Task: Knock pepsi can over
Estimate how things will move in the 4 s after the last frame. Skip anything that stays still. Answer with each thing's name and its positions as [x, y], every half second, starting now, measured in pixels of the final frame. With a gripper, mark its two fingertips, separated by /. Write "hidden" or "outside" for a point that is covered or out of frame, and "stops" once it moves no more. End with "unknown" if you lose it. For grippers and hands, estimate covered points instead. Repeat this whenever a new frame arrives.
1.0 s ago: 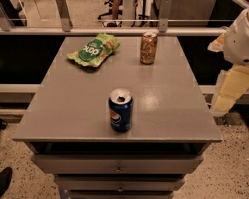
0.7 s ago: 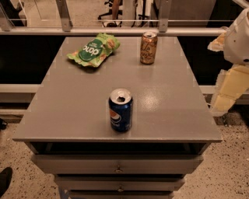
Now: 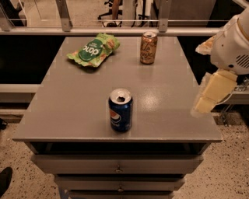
blue pepsi can: [121, 110] [121, 110] [121, 110] [121, 110] [117, 107] [105, 94] [93, 82] stops
robot gripper: [195, 114]/[196, 50] [169, 122]/[176, 61] [148, 125]/[159, 68] [130, 125]/[145, 74] [118, 122]/[135, 74] [101, 104]/[121, 61] [82, 90]/[104, 51] [85, 89]/[105, 49] [109, 90]/[125, 46]

